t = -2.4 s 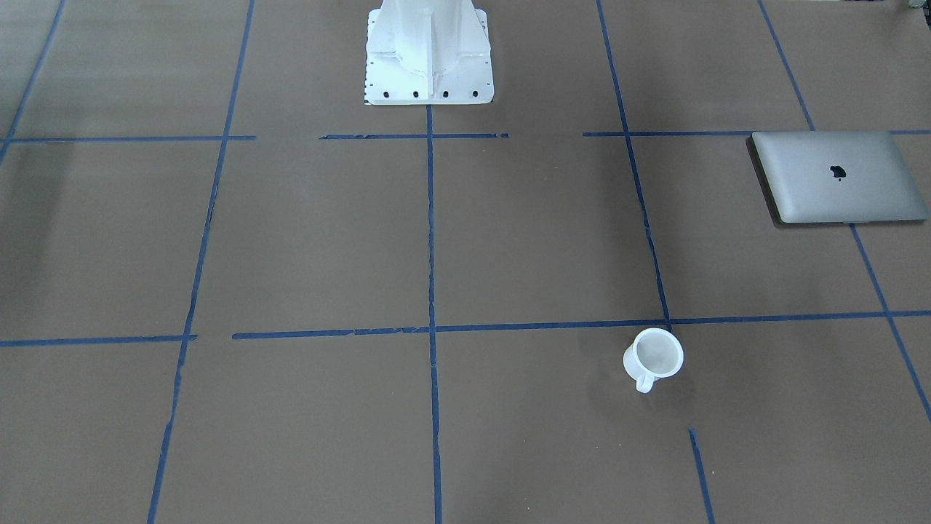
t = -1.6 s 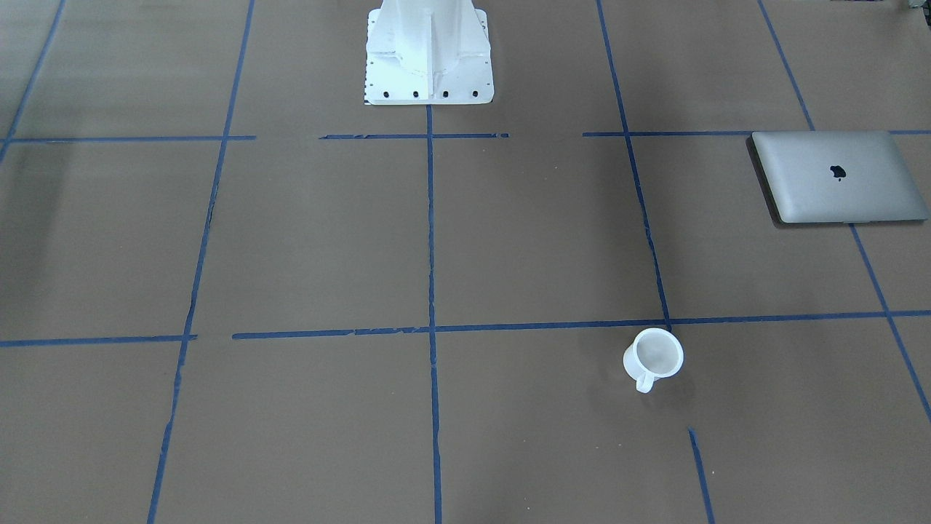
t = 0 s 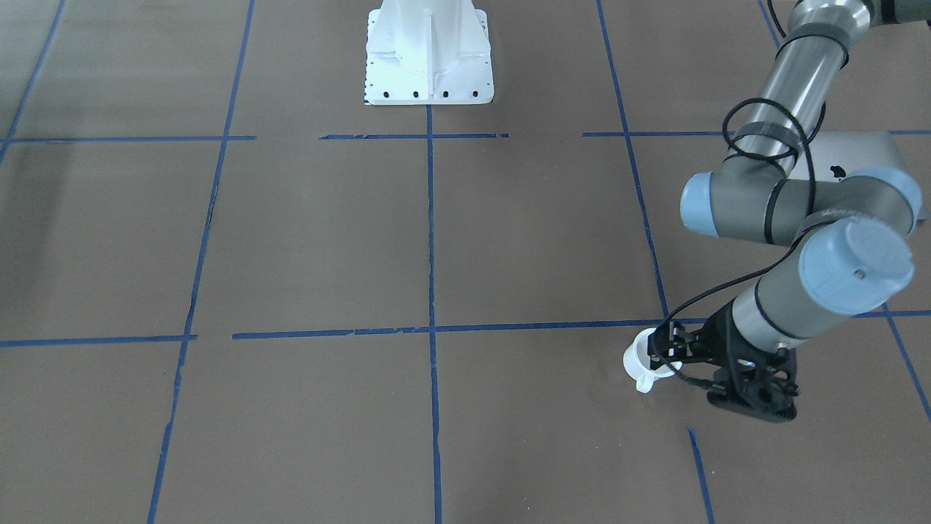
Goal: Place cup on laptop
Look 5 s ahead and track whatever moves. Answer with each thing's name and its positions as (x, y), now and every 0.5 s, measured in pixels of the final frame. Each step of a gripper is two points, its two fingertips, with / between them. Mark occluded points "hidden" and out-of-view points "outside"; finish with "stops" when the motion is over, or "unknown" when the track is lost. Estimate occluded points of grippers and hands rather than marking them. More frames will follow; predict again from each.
white cup: (653, 358) (653, 358) (653, 358) (653, 358) (656, 355) (719, 295) (767, 254) (813, 215) (859, 176) (864, 168) (859, 167)
robot's left gripper: (711, 381)/(653, 364) (670, 408)/(617, 392) (662, 400)/(617, 388) (655, 393)/(625, 385) (649, 393)/(639, 390) (718, 339)/(708, 337) (816, 258)/(806, 256) (870, 205)/(862, 204) stops

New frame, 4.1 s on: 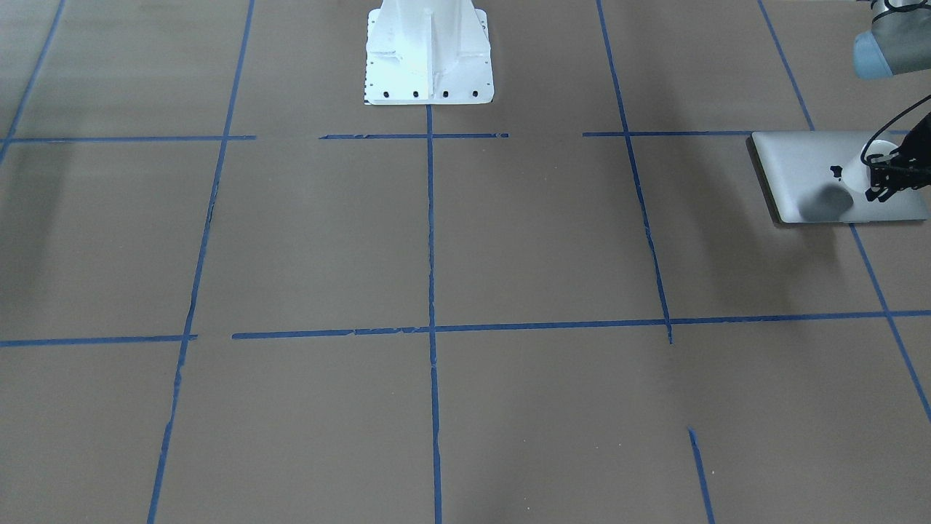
white cup: (868, 169) (863, 168) (858, 166) (855, 165) stops
robot's left gripper: (875, 200)/(866, 200) (872, 200)/(864, 199) (866, 199)/(857, 198) (853, 195)/(845, 195) (852, 193)/(839, 192) (870, 192)/(827, 185) (884, 167)/(838, 154) outside outside outside outside

